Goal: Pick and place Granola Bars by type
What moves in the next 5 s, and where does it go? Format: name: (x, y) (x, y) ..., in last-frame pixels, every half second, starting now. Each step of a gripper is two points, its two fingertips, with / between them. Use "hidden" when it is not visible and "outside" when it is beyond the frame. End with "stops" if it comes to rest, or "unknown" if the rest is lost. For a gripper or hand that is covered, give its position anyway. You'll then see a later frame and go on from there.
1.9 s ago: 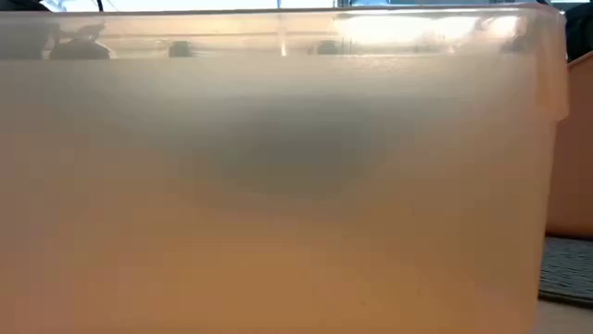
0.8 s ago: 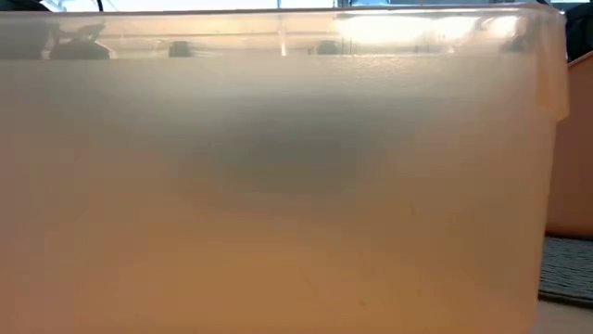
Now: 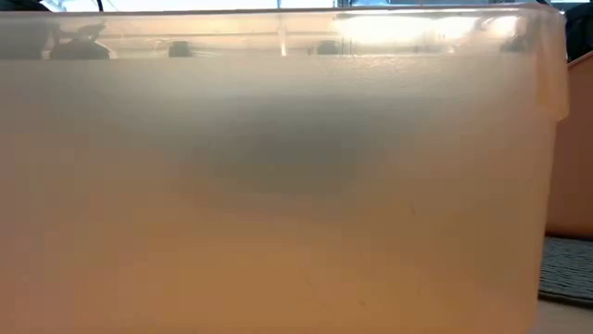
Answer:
black robot gripper: outside outside outside outside outside outside outside (449, 77)/(473, 82) (452, 71)/(474, 76) (463, 60)/(482, 64) (463, 58)/(482, 61)

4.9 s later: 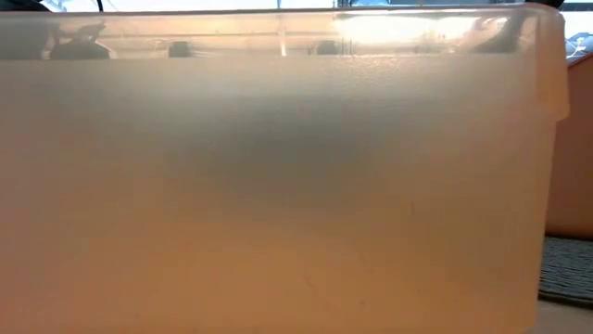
black robot gripper: (463, 58)/(482, 61) (463, 58)/(482, 61) (457, 62)/(479, 66) (442, 74)/(471, 79) (422, 65)/(454, 72) (408, 51)/(440, 60) (473, 35)/(505, 30) (505, 39)/(514, 39) (514, 45)/(528, 45) (500, 46)/(517, 46) (503, 47)/(521, 46)

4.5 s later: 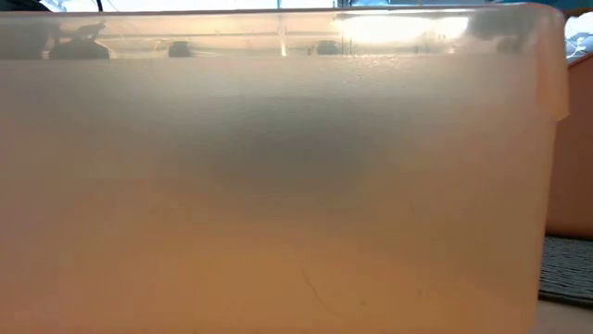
black robot gripper: (500, 46)/(517, 46) (503, 47)/(521, 46) (506, 48)/(525, 46) (507, 46)/(528, 45) outside outside outside (422, 83)/(445, 88) (389, 93)/(412, 102) (385, 79)/(408, 83) (394, 65)/(417, 70)

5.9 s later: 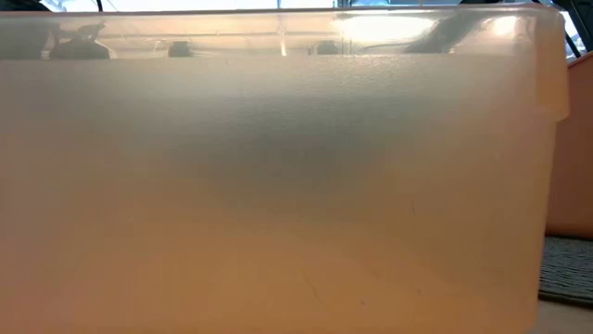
black robot gripper: (394, 63)/(417, 68) (394, 58)/(431, 70) (394, 58)/(431, 70) (412, 68)/(449, 77) (431, 79)/(468, 83) (454, 63)/(494, 68) (475, 50)/(517, 55) (473, 54)/(516, 61) (470, 67)/(510, 74) outside outside

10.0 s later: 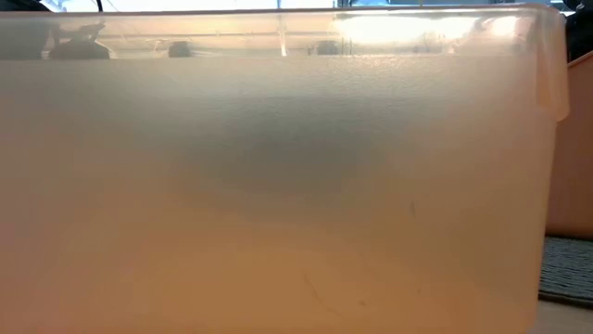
black robot gripper: outside outside outside outside outside (445, 42)/(486, 46) (445, 65)/(463, 70) (439, 68)/(457, 73) (432, 71)/(451, 76) stops

